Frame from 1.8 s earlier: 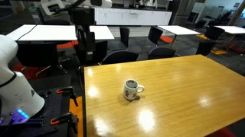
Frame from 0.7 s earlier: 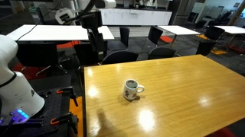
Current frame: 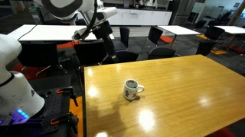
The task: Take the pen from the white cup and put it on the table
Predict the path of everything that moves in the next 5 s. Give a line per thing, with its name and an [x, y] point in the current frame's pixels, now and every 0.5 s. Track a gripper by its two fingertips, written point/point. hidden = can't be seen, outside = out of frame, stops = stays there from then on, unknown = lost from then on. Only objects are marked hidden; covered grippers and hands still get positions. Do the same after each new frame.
gripper: [117, 62]/[116, 55] [119, 67]/[120, 61] [122, 68]/[124, 61] [124, 68]/[127, 61] [124, 68]/[127, 61] [122, 68]/[128, 59] [120, 73]/[128, 64] [120, 79]/[128, 70] [124, 77]/[131, 69] stops

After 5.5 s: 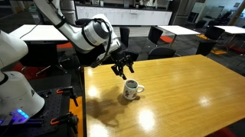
gripper: [126, 79]/[132, 72] [129, 80]/[134, 75] [129, 81]/[134, 76] [130, 84]/[134, 80] [129, 87]/[133, 83] [130, 85]/[134, 81] [130, 85]/[135, 81] [130, 87]/[134, 83] [130, 87]/[135, 83] [130, 88]/[135, 84] [131, 88]/[135, 86]

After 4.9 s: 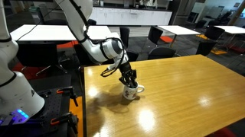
green pen: [131, 91] [131, 90] [131, 89] [132, 84] [132, 79] [132, 76] [132, 74] [130, 76] [128, 78] [124, 79] [119, 78]
gripper: [131, 88]/[135, 85] [133, 88]/[134, 87] [133, 86]/[134, 86] [133, 82]/[134, 81] [133, 76]/[134, 76] [134, 71]/[135, 71] [133, 71]/[134, 70] [128, 75]/[130, 74] [129, 76]/[130, 76] [127, 77]/[128, 77] [123, 76]/[123, 75]

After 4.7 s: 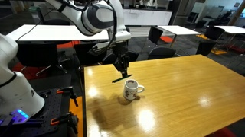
green pen: [122, 78] [117, 77] [115, 76] [114, 76] [113, 79] [113, 82] [115, 88] [114, 95] [115, 102] [113, 109] [112, 115]
gripper: [125, 77]/[126, 76] [121, 76]/[121, 75] [119, 75]/[119, 74] [119, 75]/[119, 74] [120, 78]/[120, 77] [119, 81]/[119, 80] [121, 86]/[120, 85] [121, 95]/[120, 93] [122, 101]/[122, 100] [119, 109]/[119, 107] [117, 116]/[117, 114]

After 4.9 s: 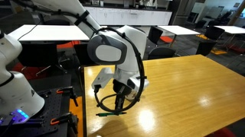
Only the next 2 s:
green pen: [111, 114] [112, 118] [114, 128] [115, 135] [115, 135]
gripper: [117, 114]/[117, 112] [117, 120]/[118, 118] [119, 121]/[120, 117] [119, 122]/[122, 110] [120, 109]/[123, 96]

